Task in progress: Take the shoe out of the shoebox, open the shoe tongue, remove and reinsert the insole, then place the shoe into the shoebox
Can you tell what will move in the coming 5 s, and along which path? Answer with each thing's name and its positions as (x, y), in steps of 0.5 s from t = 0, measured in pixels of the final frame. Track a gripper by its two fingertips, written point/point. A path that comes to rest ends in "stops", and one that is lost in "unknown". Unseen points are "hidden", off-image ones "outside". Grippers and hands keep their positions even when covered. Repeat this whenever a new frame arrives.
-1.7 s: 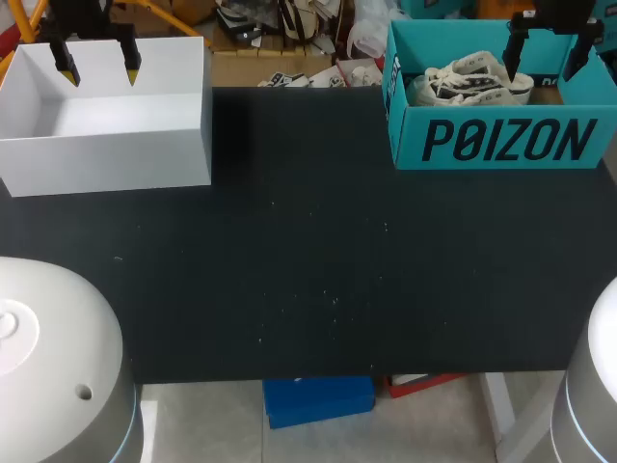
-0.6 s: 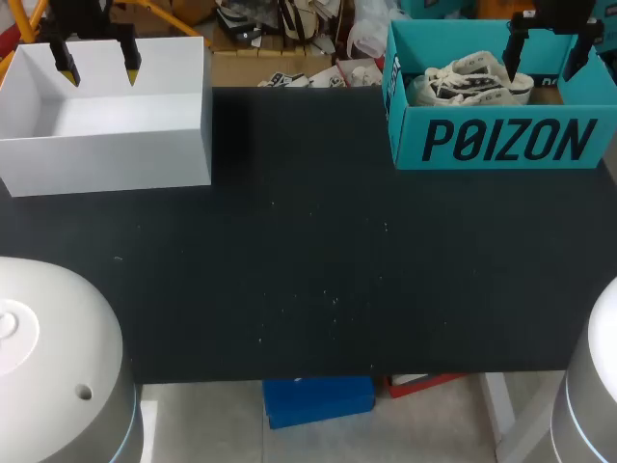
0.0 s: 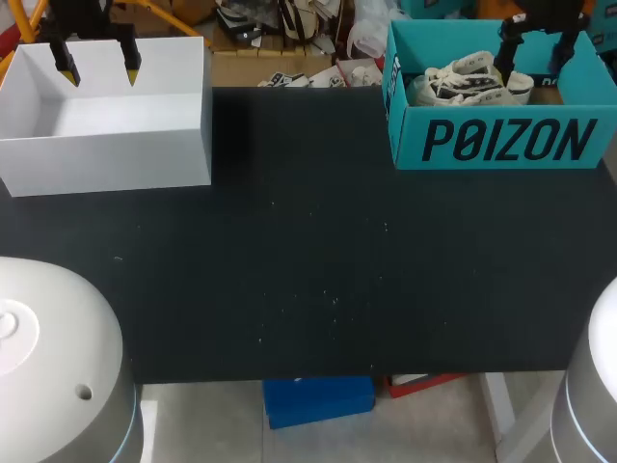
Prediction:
black and white canvas sneaker: (473, 107) (473, 107) (473, 107) (473, 107) (473, 107) (473, 107) (473, 107) (475, 106) (496, 93) (518, 67) (485, 63)
robot's right gripper: (504, 84)/(548, 74) (512, 94)/(540, 70) (508, 90)/(513, 58) (498, 80)/(498, 61) (486, 92)/(486, 80) (486, 106)/(485, 95) (484, 116)/(483, 105) (482, 114)/(482, 113) (499, 91)/(499, 91) (522, 48)/(521, 48) (492, 42)/(492, 42)

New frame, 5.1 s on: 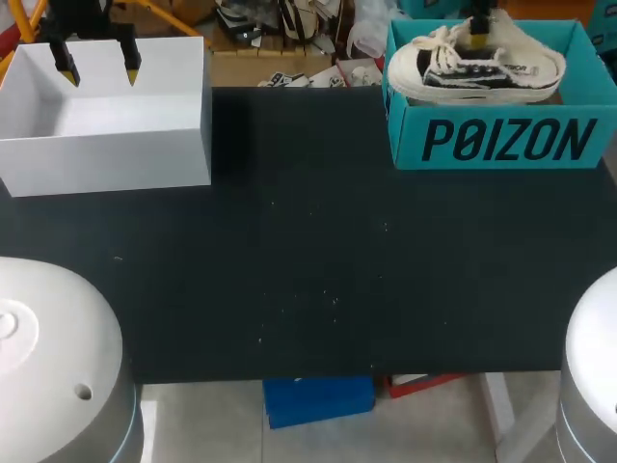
black and white canvas sneaker: (476, 64) (372, 128) (329, 180) (296, 225) (291, 241) stops
robot's right gripper: (474, 46)/(474, 46) (368, 109)/(368, 108) (302, 176)/(302, 175) (292, 208)/(292, 207) (289, 226)/(288, 221) (286, 216)/(286, 183) (305, 211)/(300, 171) (314, 211)/(308, 171) (315, 211)/(309, 171) (327, 214)/(324, 174) (344, 231)/(340, 193)

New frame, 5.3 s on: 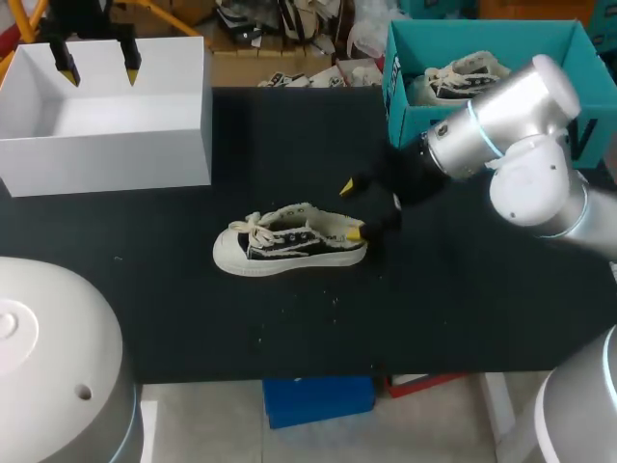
robot's left gripper: (79, 82)/(129, 82) (79, 82)/(129, 82) (79, 82)/(129, 82) (79, 82)/(129, 82) (75, 86)/(126, 87) (122, 92)/(176, 95) (137, 106)/(191, 110) (162, 111)/(215, 118) (203, 139)/(255, 150) (222, 151)/(273, 161) (250, 170)/(300, 181)
robot's right gripper: (346, 239)/(341, 201) (345, 253)/(341, 216) (340, 261)/(336, 225) (336, 262)/(332, 227) stops

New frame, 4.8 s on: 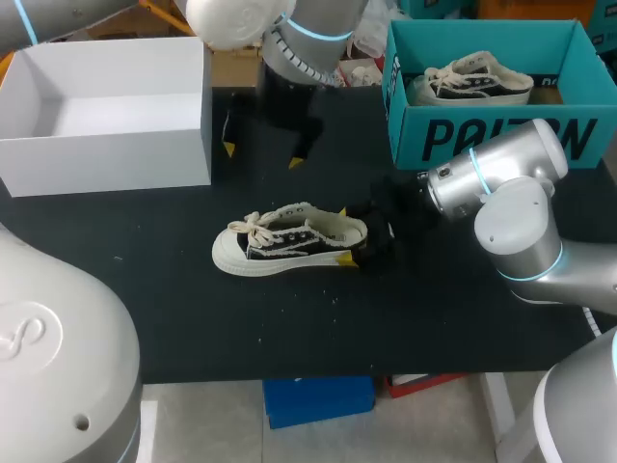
robot's left gripper: (233, 151)/(284, 162) (264, 194)/(313, 205) (281, 213)/(327, 227) (280, 224)/(323, 239) (272, 230)/(314, 245) (284, 233)/(299, 239) (287, 232)/(288, 232) (278, 215)/(279, 215) (262, 214)/(263, 214) (244, 220)/(245, 220) (212, 231)/(238, 233)

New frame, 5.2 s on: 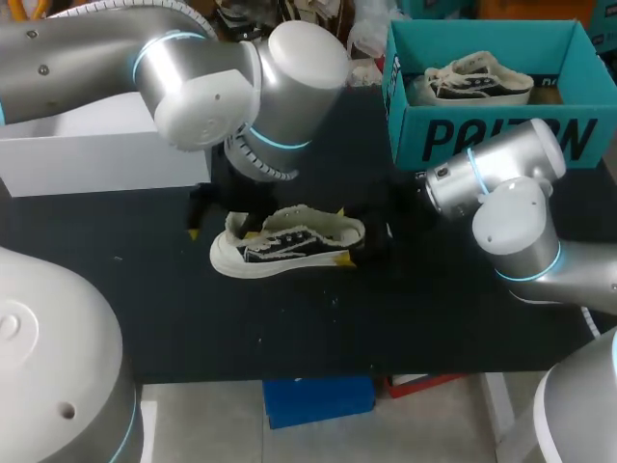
robot's left gripper: (196, 233)/(236, 236) (178, 246)/(227, 247) (177, 242)/(226, 243) (198, 200)/(248, 212) (254, 194)/(264, 200) (266, 197)/(266, 197) (272, 200)/(272, 200) (285, 198)/(285, 198) (288, 205)/(288, 205) (298, 221)/(298, 221) (305, 229)/(305, 229)

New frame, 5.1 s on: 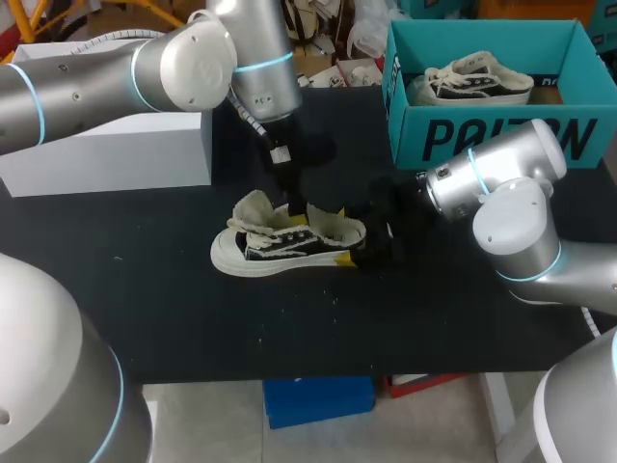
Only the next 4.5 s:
robot's left gripper: (306, 229)/(306, 229) (306, 231)/(306, 231) (314, 249)/(314, 249) (319, 259)/(319, 259) (318, 254)/(318, 261) (312, 253)/(313, 262) (304, 251)/(306, 262) (301, 247)/(301, 261) (297, 245)/(297, 258) (292, 245)/(292, 256)

